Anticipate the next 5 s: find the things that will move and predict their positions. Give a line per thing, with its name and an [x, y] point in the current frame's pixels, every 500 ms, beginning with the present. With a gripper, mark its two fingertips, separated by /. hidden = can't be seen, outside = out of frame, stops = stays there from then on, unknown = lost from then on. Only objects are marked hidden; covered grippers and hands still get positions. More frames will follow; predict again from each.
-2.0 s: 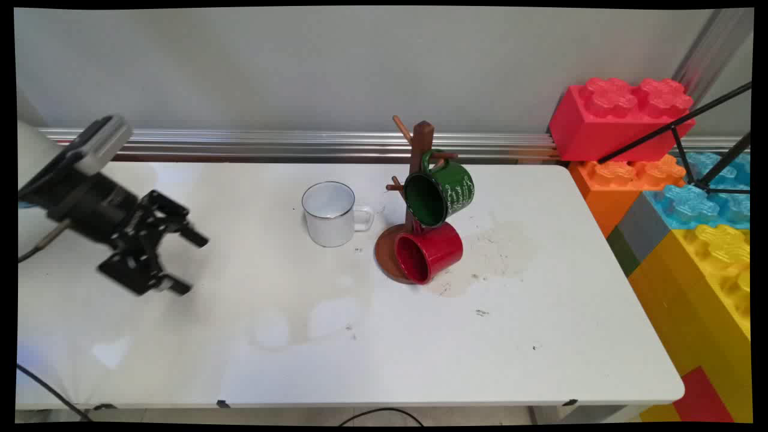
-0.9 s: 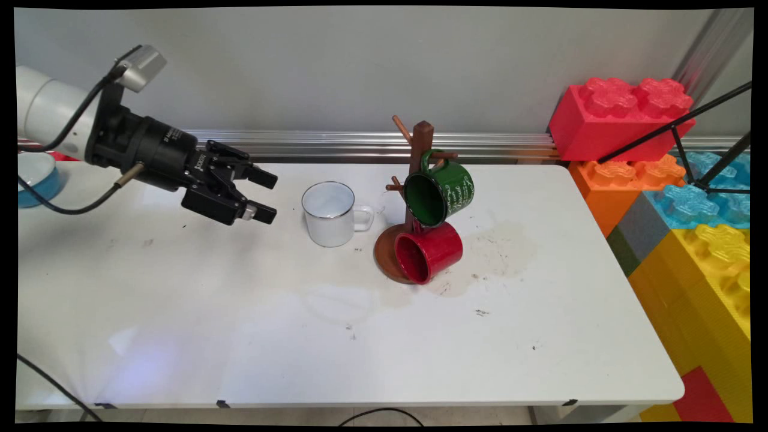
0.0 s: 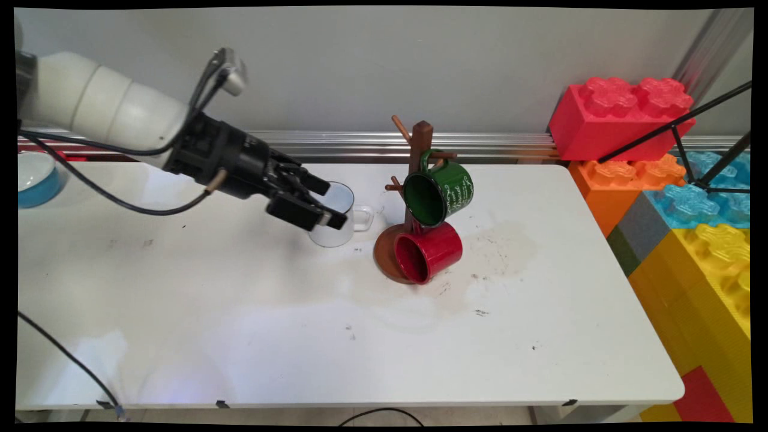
black two-finger gripper: [344, 222]/[328, 190] [380, 231]/[355, 199] [414, 233]/[381, 200] [434, 231]/[399, 201] [446, 226]/[411, 199] [452, 221]/[419, 196] [460, 216]/[429, 192] [472, 212]/[443, 188] [479, 210]/[451, 186] stops

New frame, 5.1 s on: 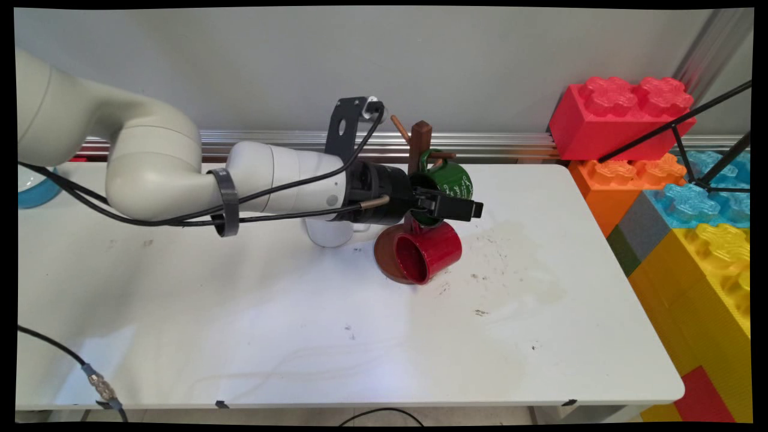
green mug with white lettering: [439, 192] [439, 192] [446, 190] [447, 192] [456, 191] [465, 187] [479, 191] [482, 200] [463, 214] [439, 226] [405, 235]
black two-finger gripper: [482, 210]/[455, 186] [468, 207]/[452, 187] [463, 205]/[451, 188] [464, 207]/[452, 189] [472, 207]/[459, 189] [481, 204]/[468, 186] [494, 208]/[481, 189] [498, 219]/[484, 199] [478, 234]/[466, 212] [453, 244]/[442, 221] [414, 253]/[408, 230]

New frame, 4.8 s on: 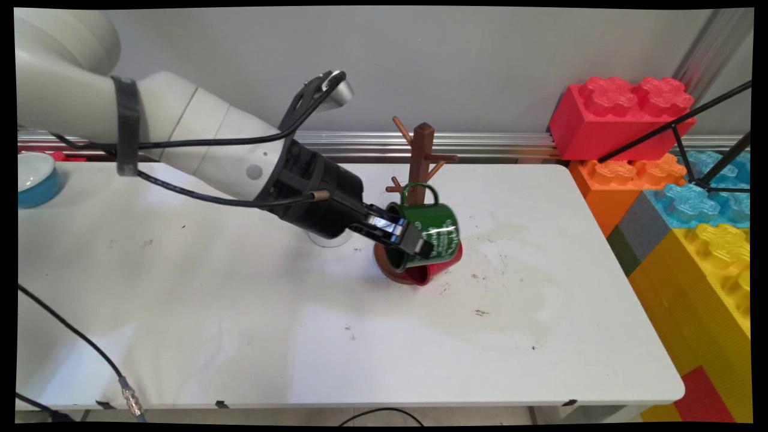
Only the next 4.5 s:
green mug with white lettering: [421, 233] [380, 237] [324, 236] [290, 242] [276, 252] [271, 262] [269, 270] [269, 273] [272, 279] [276, 286]
black two-finger gripper: [432, 251]/[424, 228] [388, 256]/[384, 233] [331, 257]/[331, 233] [299, 262]/[299, 238] [288, 275]/[287, 250] [283, 285]/[282, 259] [280, 294]/[280, 266] [280, 298]/[280, 269] [284, 305]/[281, 269] [292, 313]/[284, 264]

